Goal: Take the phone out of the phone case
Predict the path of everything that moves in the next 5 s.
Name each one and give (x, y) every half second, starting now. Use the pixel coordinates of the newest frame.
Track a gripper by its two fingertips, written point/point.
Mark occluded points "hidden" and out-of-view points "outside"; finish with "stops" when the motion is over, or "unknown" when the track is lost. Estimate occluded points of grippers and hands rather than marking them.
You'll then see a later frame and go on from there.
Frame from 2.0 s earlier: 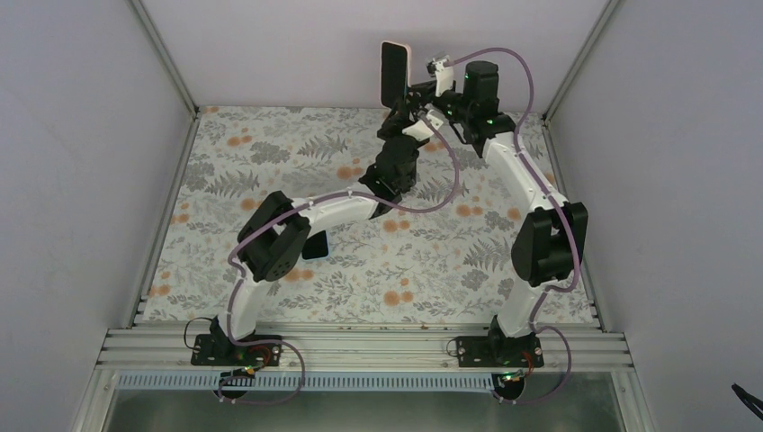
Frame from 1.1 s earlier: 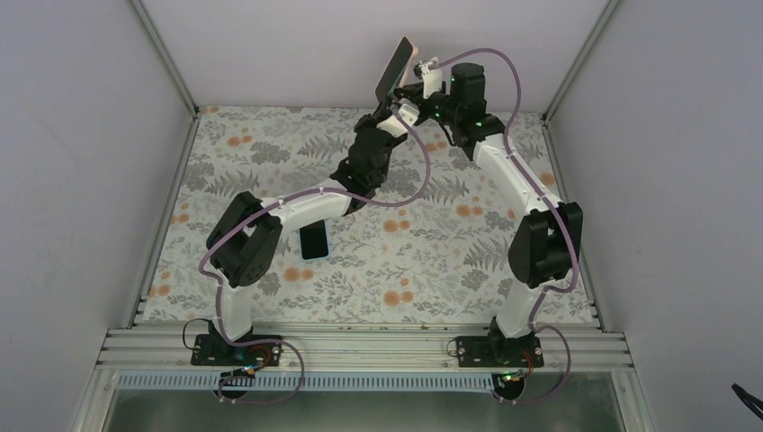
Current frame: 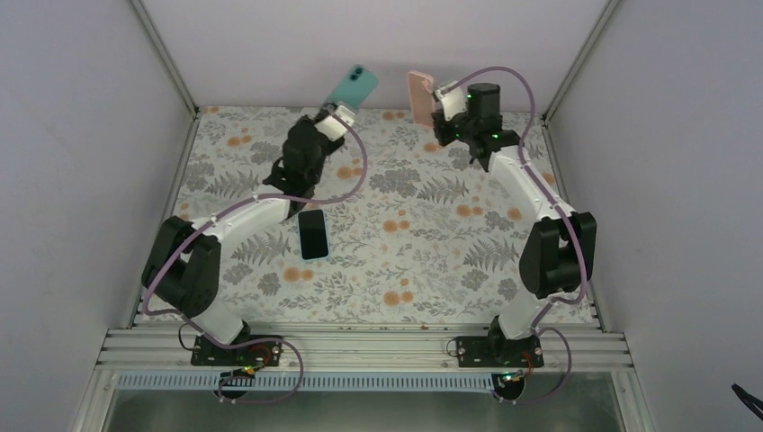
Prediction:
teal phone with black screen: (351, 92) (287, 120) stops
pink phone case: (421, 98) (418, 120) (406, 182) (410, 202) stops
magenta-edged phone with black screen: (312, 234) (312, 234) (312, 234) (312, 234) (312, 234) (314, 233) (323, 227) (333, 229) stops
light blue phone case: (312, 234) (312, 234) (312, 234) (312, 234) (312, 234) (314, 233) (323, 227) (333, 229) stops
robot's left gripper: (328, 106)/(329, 107) (325, 118)/(326, 119) (291, 118)/(320, 144) (294, 156)/(308, 172) (300, 185)/(301, 186) (302, 196)/(302, 197) (305, 205)/(305, 205) (288, 198)/(306, 219) (262, 172)/(288, 192) (258, 172)/(286, 190) (261, 178)/(289, 194)
robot's right gripper: (432, 115)/(434, 114) (433, 136)/(434, 135) (417, 189)/(425, 182) (376, 251)/(378, 225) (340, 269)/(340, 267) (324, 268)/(324, 266) (346, 246)/(346, 241) (349, 250)/(350, 216) (334, 246)/(341, 216) stops

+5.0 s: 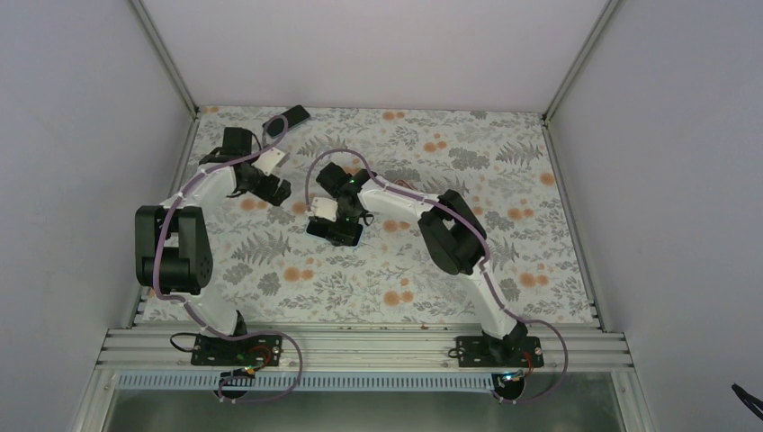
magenta-edged phone with black screen: (335, 232) (346, 226) (346, 200) (346, 190) (342, 182) (339, 175) (347, 154) (346, 161) stops
light blue phone case: (335, 232) (346, 226) (346, 200) (346, 190) (342, 182) (339, 175) (347, 154) (346, 161) stops
robot's left gripper: (261, 178)/(289, 194) (287, 184)/(308, 194) (313, 176)/(327, 176) (324, 179)/(328, 177) (329, 175)/(331, 174) (327, 172)/(328, 172) (334, 150)/(335, 153) (333, 157)/(334, 160) stops
robot's right gripper: (338, 244)/(345, 218) (347, 238)/(355, 213) (343, 209)/(353, 183) (344, 200)/(356, 175) (342, 193)/(353, 167) (361, 187)/(374, 158) (380, 186)/(388, 161) (379, 174)/(388, 149) (377, 166)/(388, 143) (378, 158)/(390, 136) (390, 177)/(402, 153)

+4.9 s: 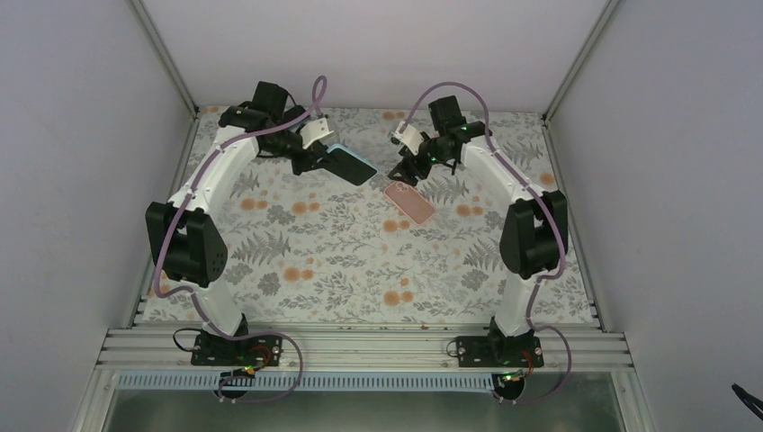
magenta-edged phone with black screen: (348, 165) (348, 164) (349, 161) (350, 160) (350, 158) (351, 162) (353, 167) (348, 175) (346, 160) (345, 119) (353, 54)
light blue phone case: (348, 165) (348, 164) (349, 161) (350, 160) (350, 157) (351, 161) (353, 166) (348, 174) (346, 159) (346, 118) (354, 54)
robot's left gripper: (336, 160)/(336, 163) (336, 159)/(337, 162) (337, 156)/(337, 159) (337, 157)/(338, 160) (341, 157)/(342, 160) (342, 155)/(342, 158) (342, 162)/(343, 165) (338, 169)/(339, 172) (336, 136)/(347, 157) (316, 72)/(345, 110) (353, 83)/(383, 114)
robot's right gripper: (390, 177)/(402, 154) (384, 173)/(395, 149) (382, 171)/(392, 148) (380, 167)/(391, 145) (378, 159)/(389, 137) (377, 161)/(386, 137) (370, 172)/(373, 146) (357, 179)/(356, 158) (348, 177)/(348, 176) (363, 126)/(364, 125) (366, 69)/(368, 68)

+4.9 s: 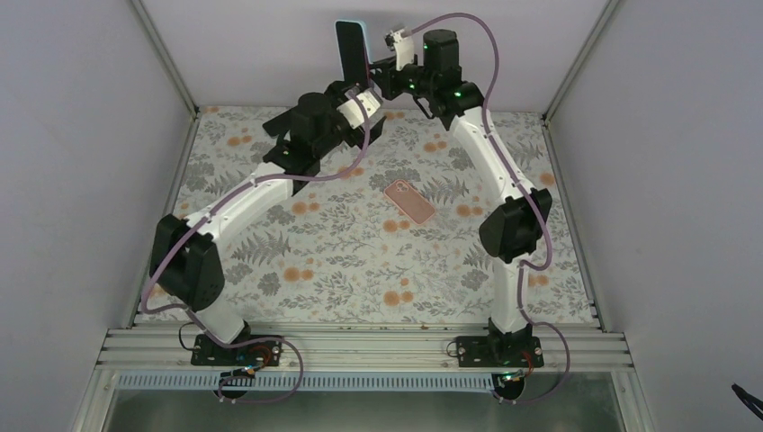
magenta-edged phone with black screen: (353, 54) (353, 58) (347, 58) (341, 58) (343, 60) (345, 61) (343, 56) (341, 48) (350, 41) (358, 34) (359, 36)
light blue phone case: (354, 54) (354, 58) (348, 58) (342, 58) (345, 60) (346, 61) (344, 56) (343, 48) (353, 41) (363, 35) (364, 36)
robot's left gripper: (354, 83)/(383, 116) (339, 69)/(374, 96) (330, 74)/(365, 96) (321, 75)/(359, 96) (316, 67)/(356, 87) (328, 78)/(365, 101) (325, 75)/(362, 94) (306, 65)/(344, 80) (309, 60)/(346, 73) (329, 50)/(348, 58) (343, 59)/(345, 60)
robot's right gripper: (367, 69)/(369, 68) (365, 74)/(367, 73) (362, 74)/(363, 74) (357, 74)/(358, 73) (359, 76)/(360, 76) (359, 76)/(360, 76) (359, 76)/(360, 75) (351, 69)/(353, 68) (352, 70)/(354, 69) (354, 62)/(356, 61) (354, 63)/(356, 62)

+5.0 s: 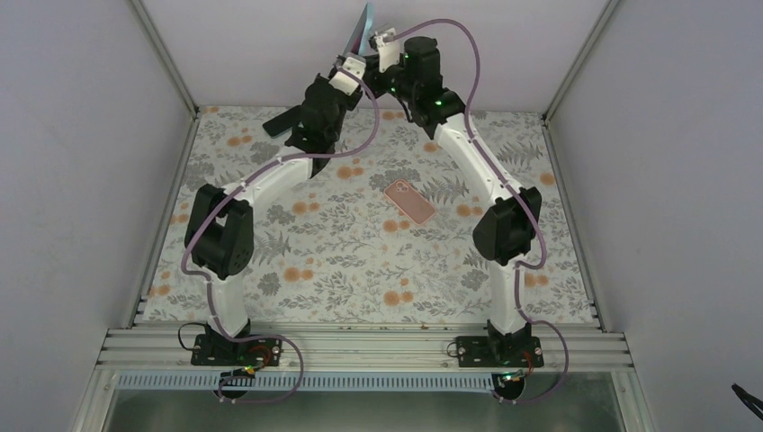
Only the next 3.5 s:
magenta-edged phone with black screen: (359, 36) (339, 78) (340, 145) (341, 202) (360, 211) (365, 217) stops
light blue phone case: (364, 36) (362, 78) (405, 120) (451, 175) (456, 199) stops
robot's left gripper: (342, 60)/(345, 61) (321, 101)/(324, 103) (317, 153)/(318, 155) (321, 197)/(321, 205) (346, 195)/(347, 229) (349, 173)/(355, 213) (303, 126)/(324, 158) (295, 120)/(320, 149)
robot's right gripper: (354, 65)/(355, 64) (373, 96)/(375, 95) (419, 134)/(420, 133) (463, 190)/(464, 189) (462, 204)/(486, 198) (474, 179)/(504, 164) stops

